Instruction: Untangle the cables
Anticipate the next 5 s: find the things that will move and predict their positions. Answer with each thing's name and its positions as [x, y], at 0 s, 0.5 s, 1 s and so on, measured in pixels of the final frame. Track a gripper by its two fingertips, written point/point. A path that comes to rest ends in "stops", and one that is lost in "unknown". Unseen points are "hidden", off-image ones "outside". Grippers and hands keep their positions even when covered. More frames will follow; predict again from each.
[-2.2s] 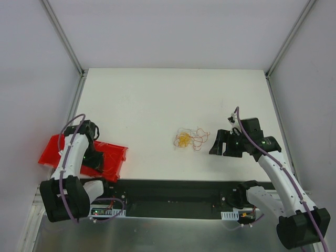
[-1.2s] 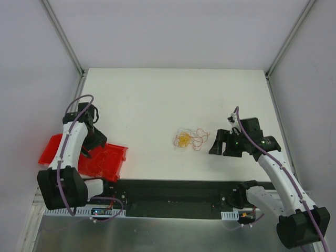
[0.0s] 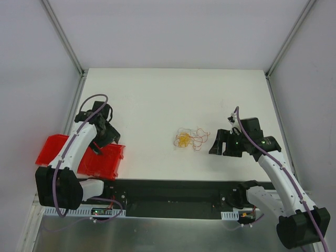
yellow cable: [184, 140] [184, 140] [184, 140] [184, 140] [187, 133] [194, 119] [194, 117] [192, 119] [193, 106] [179, 73] [162, 97]
yellow cable: [184, 140] [184, 140] [184, 140] [184, 140] [186, 137] [190, 132] [189, 134] [187, 135] [187, 131] [193, 133] [195, 135]
orange cable: [195, 139] [195, 139] [195, 139] [195, 139] [197, 139] [202, 139] [190, 150] stops
white cable: [188, 137] [188, 137] [188, 137] [188, 137] [191, 138] [197, 140] [179, 159] [176, 157] [175, 156] [176, 154] [176, 153]
white cable: [185, 135] [185, 135] [185, 135] [185, 135] [188, 136] [193, 138] [185, 154] [184, 153] [181, 149] [180, 148] [181, 146]
robot's left gripper: [103, 153]/[116, 143] [147, 127]/[159, 123] [179, 132]/[187, 131] [184, 136]/[184, 136] [189, 131]/[190, 131] [202, 100]/[202, 100] [202, 93]/[203, 93] [200, 97]/[201, 97] [203, 77]/[204, 77] [162, 36]/[162, 35] [164, 57]/[164, 57]
robot's right gripper: [210, 152]/[223, 153] [210, 152]/[223, 154] [210, 153]/[223, 155] [207, 153]/[220, 156] [185, 135]/[195, 142] [180, 139]/[191, 146] [207, 133]/[220, 138] [193, 130]/[203, 133] [178, 127]/[185, 131] [213, 133]/[223, 137] [210, 132]/[222, 135]

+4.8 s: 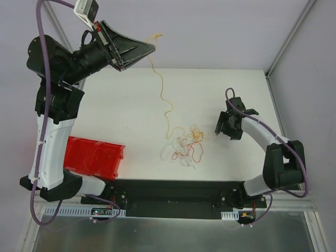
yellow cable: [163, 91] [161, 103] [165, 130] [166, 135] [166, 137] [166, 137] [166, 136] [162, 133] [139, 123] [105, 141] [85, 156]
robot's left gripper: [154, 44]/[154, 43] [160, 84]/[160, 83] [153, 120]/[154, 120] [166, 125]/[170, 124] [158, 134]/[171, 131] [153, 142]/[167, 132] [159, 143]/[171, 131] [160, 136]/[160, 136] [137, 120]/[138, 120] [79, 145]/[79, 145] [81, 157]/[81, 156]
robot's right gripper: [218, 134]/[230, 138] [209, 141]/[221, 144] [211, 151]/[223, 154] [212, 152]/[224, 155] [212, 152]/[224, 155] [212, 152]/[224, 155] [212, 152]/[224, 155] [211, 152]/[224, 155] [211, 152]/[223, 155] stops

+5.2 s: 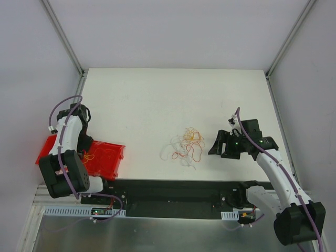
robot's left gripper: [79, 159]/[85, 153] [76, 155]/[86, 142] [98, 155]/[110, 145] [91, 154]/[104, 140] [77, 166]/[85, 149] [84, 163]/[88, 154] [80, 157]/[80, 156] [79, 161]/[79, 160] [71, 160]/[78, 145] [67, 147]/[78, 135] [71, 138]/[79, 132]
robot's right gripper: [209, 153]/[221, 155] [209, 154]/[221, 157] [204, 151]/[215, 154] [190, 152]/[202, 154] stops

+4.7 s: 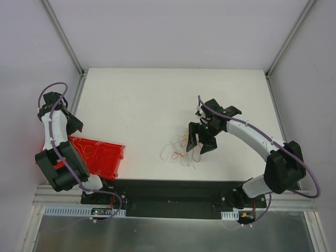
white cable: [176, 152] [176, 152] [176, 152] [176, 152] [176, 152] [176, 152] [176, 152] [176, 152] [176, 152] [176, 152] [179, 134]
robot's left gripper: [71, 139]/[79, 131] [73, 138]/[78, 134] [72, 145]/[78, 141] [85, 158]/[97, 147] [90, 162]/[99, 150] [99, 169]/[108, 157] [95, 156]/[106, 144] [107, 149]/[115, 140] [155, 143]/[165, 141] [166, 152]/[169, 151] [177, 135]/[178, 135]
robot's right gripper: [187, 150]/[200, 152] [187, 151]/[200, 153] [187, 151]/[200, 153] [189, 152]/[201, 154] [189, 152]/[202, 154] [190, 153]/[202, 155] [193, 152]/[205, 154] [195, 153]/[207, 156] [198, 158]/[210, 161] [201, 161]/[212, 164] [184, 147]/[194, 152]

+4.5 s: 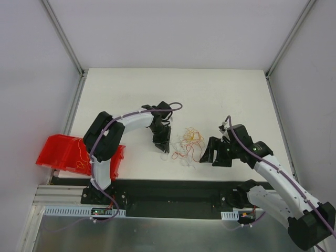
yellow cable: [193, 135] [187, 135] [182, 134] [178, 134] [182, 134] stops
orange cable: [189, 149] [189, 147] [189, 144] [193, 143] [196, 143] stops
white cable: [176, 152] [180, 132] [183, 112] [179, 99] [163, 135] [153, 151] [141, 144] [135, 146] [136, 144] stops
white cable: [181, 145] [177, 140] [173, 134] [170, 130] [172, 133] stops
robot's left gripper: [167, 152]/[169, 152] [178, 134]/[179, 134] [194, 96]/[194, 96] [171, 66]/[171, 66] [153, 109]/[154, 109] [148, 136]/[149, 136] [137, 118]/[138, 118] [144, 143]/[144, 143] [147, 141]/[148, 141] [136, 139]/[143, 136] [129, 140]/[143, 138]
robot's right gripper: [201, 161]/[212, 164] [182, 146]/[193, 152] [176, 143]/[186, 150] [202, 141]/[213, 147] [213, 144]/[226, 147] [214, 152]/[227, 155] stops

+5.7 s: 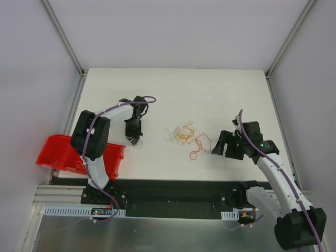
white cable: [135, 143] [135, 127] [82, 127] [51, 137] [39, 144] [38, 147] [43, 152] hidden hidden hidden hidden
robot's left gripper: [135, 144]/[136, 144] [131, 118]/[132, 118] [73, 120]/[74, 120] [52, 143]/[52, 142] [44, 144]/[45, 143] [42, 144]/[43, 143] [47, 159]/[52, 152] [51, 159]/[59, 144] [65, 165]/[70, 153] [63, 167]/[66, 160] [62, 168]/[66, 162]

